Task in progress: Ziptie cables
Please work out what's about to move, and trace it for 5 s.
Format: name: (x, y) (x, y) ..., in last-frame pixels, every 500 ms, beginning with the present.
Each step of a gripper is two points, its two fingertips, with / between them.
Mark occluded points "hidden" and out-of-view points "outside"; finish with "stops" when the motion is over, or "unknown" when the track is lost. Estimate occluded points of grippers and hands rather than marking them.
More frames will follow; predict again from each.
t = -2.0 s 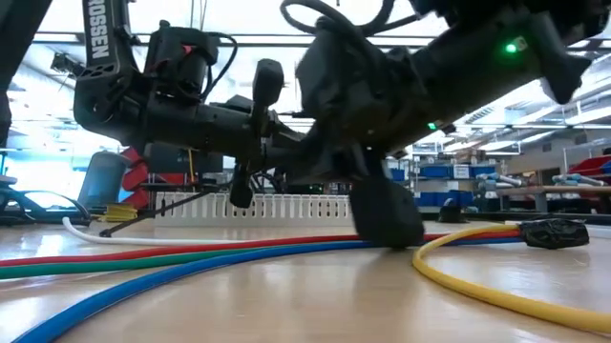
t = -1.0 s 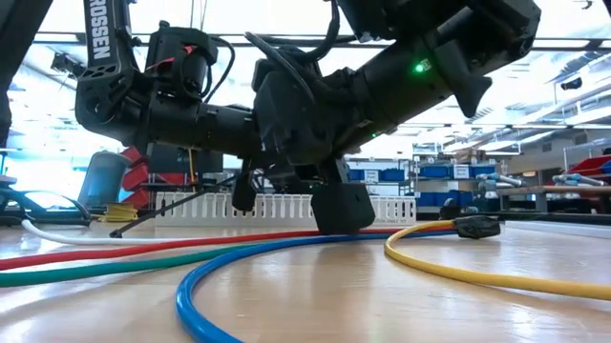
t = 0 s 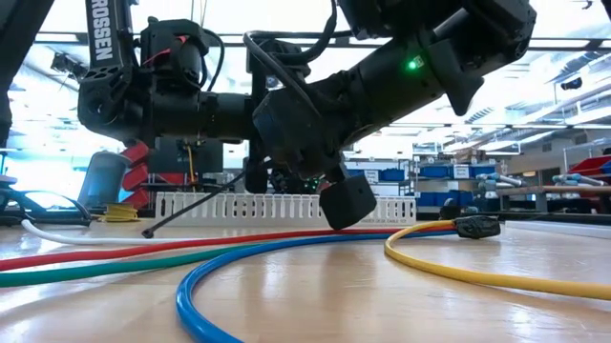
black zip tie: (226, 184) (227, 171) (227, 171) hidden hidden (301, 227) stops
robot's left gripper: (323, 121)/(323, 121) (322, 106)/(322, 106) (323, 103)/(323, 103) (331, 96)/(331, 96) (329, 94)/(329, 94) (278, 142)/(278, 142) (233, 122)/(233, 122) (228, 95)/(228, 95) (224, 101)/(224, 101) (224, 106)/(224, 106) (219, 146)/(219, 146)
robot's right gripper: (262, 164)/(260, 160) (258, 148)/(256, 144) (263, 144)/(261, 140) (264, 139)/(263, 139) (286, 125)/(286, 125) (281, 151)/(281, 151) (336, 150)/(336, 150) (407, 144)/(407, 144) (424, 176)/(424, 176) (419, 200)/(419, 200) (399, 245)/(398, 243)

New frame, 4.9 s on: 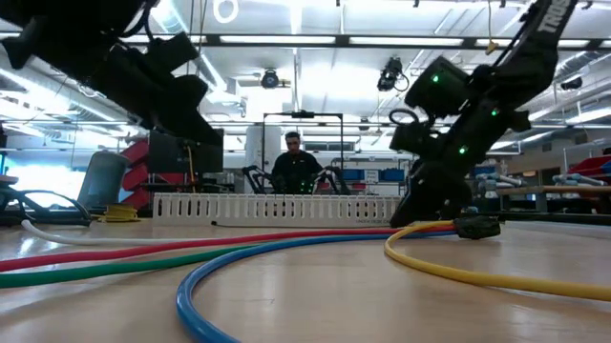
black zip tie: (301, 227) (298, 227) (295, 228) (294, 228) (294, 228) (294, 228) (292, 228) (282, 214) (279, 229) stops
robot's left gripper: (220, 142)/(220, 142) (217, 150)/(217, 150) (226, 138)/(226, 138) (241, 129)/(241, 129) (243, 130)/(243, 130) (243, 131)/(243, 131) (243, 130)/(243, 130) (243, 130)/(243, 130) (246, 130)/(247, 129) (256, 164)/(264, 156) (255, 165)/(262, 158)
robot's right gripper: (400, 236)/(399, 233) (387, 232)/(387, 232) (363, 160)/(363, 160) (380, 194)/(380, 195) (390, 242)/(391, 241) (388, 235)/(388, 236) (391, 257)/(391, 256) (363, 201)/(363, 201) (347, 171)/(347, 171) (356, 188)/(356, 188) (395, 233)/(394, 232)

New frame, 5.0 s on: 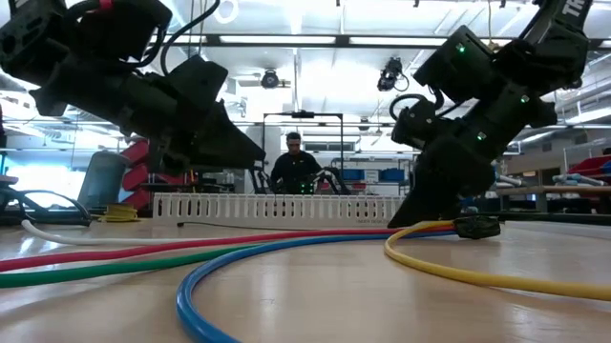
black zip tie: (279, 229) (279, 229) (272, 188) (263, 148) (269, 114) (269, 90) (270, 79) (272, 89) (273, 99) (274, 98) (278, 91)
robot's left gripper: (255, 165)/(262, 158) (255, 165)/(262, 158) (256, 165)/(264, 154) (262, 152)/(270, 139) (269, 127)/(276, 113) (251, 126)/(256, 110) (258, 92)/(259, 75) (260, 90)/(260, 73) (255, 97)/(257, 82) (255, 95)/(256, 85) (262, 83)/(262, 73)
robot's right gripper: (395, 233)/(394, 232) (393, 247)/(393, 247) (355, 174)/(355, 174) (340, 142)/(340, 142) (340, 126)/(340, 126) (340, 101)/(340, 101) (338, 92)/(338, 92) (333, 92)/(333, 92) (340, 110)/(340, 110) (344, 101)/(344, 101) (346, 103)/(346, 103)

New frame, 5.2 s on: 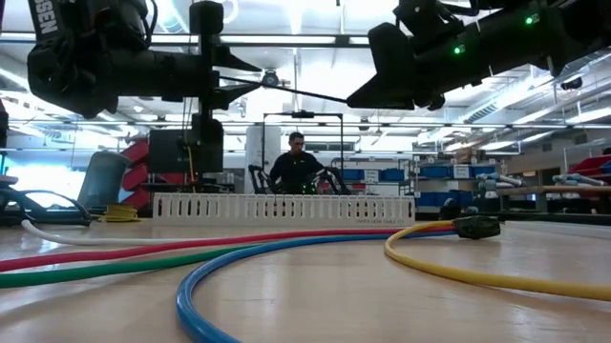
black zip tie: (281, 88) (282, 89) (282, 118) (273, 148) (270, 156) (276, 157) (286, 157) (287, 143) (299, 127) (313, 115) (309, 107)
robot's left gripper: (261, 84)/(261, 74) (261, 86)/(262, 76) (265, 81)/(265, 81) (267, 78)/(267, 78) (268, 80)/(268, 80) (269, 80)/(269, 80) (273, 81)/(273, 81) (274, 82)/(274, 80) (275, 83)/(276, 74) stops
robot's right gripper: (348, 101)/(349, 101) (350, 97)/(350, 97) (350, 97)/(350, 97) (348, 97)/(348, 97) (319, 105)/(320, 107) (261, 138)/(265, 144) (254, 139)/(254, 139) (260, 130)/(260, 130) (271, 106)/(271, 106) (280, 107)/(280, 107) (281, 95)/(282, 95)

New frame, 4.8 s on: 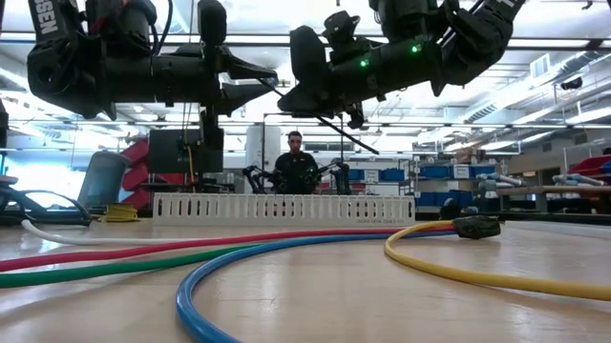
black zip tie: (314, 115) (302, 95) (303, 92) (300, 90) (303, 93) (305, 95) (310, 91) (320, 93) (318, 96) (291, 119) (274, 126)
robot's left gripper: (276, 85)/(276, 76) (275, 71)/(275, 64) (275, 71)/(275, 63) (275, 60)/(275, 54) (276, 59)/(276, 59) (276, 60)/(276, 60) (276, 62)/(276, 62) (270, 73)/(270, 73) stops
robot's right gripper: (280, 106)/(280, 106) (282, 91)/(282, 91) (273, 78)/(273, 78) (274, 82)/(274, 82) (275, 83)/(275, 83) (275, 83)/(275, 83) (276, 81)/(276, 81) (279, 89)/(279, 89) (272, 84)/(272, 85) (268, 81)/(273, 86) (265, 72)/(271, 78)

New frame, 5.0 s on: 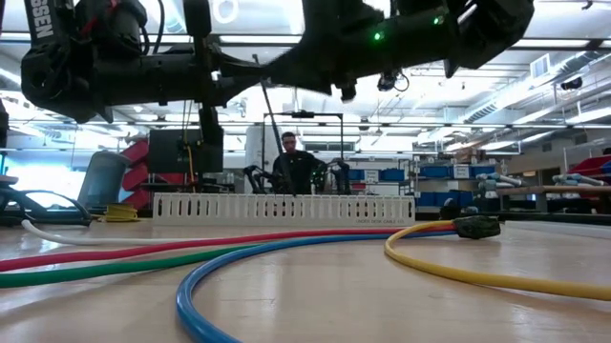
black zip tie: (274, 126) (267, 138) (270, 134) (283, 115) (289, 109) (280, 73) (272, 45) (269, 39) (267, 34) (266, 36) (263, 30)
robot's left gripper: (271, 73)/(271, 73) (273, 77)/(273, 77) (274, 78)/(274, 78) (283, 78)/(283, 78) (288, 75)/(288, 75) (289, 84)/(289, 84) (291, 73)/(291, 73) (289, 51)/(289, 51) (285, 34)/(285, 34) (284, 25)/(284, 25) (273, 27)/(273, 27)
robot's right gripper: (265, 72)/(271, 78) (278, 86)/(281, 77) (295, 121)/(289, 105) (286, 110)/(279, 93) (289, 114)/(283, 101) (285, 109)/(285, 109) (263, 82)/(263, 82) (256, 44)/(256, 44) (257, 30)/(257, 30) stops

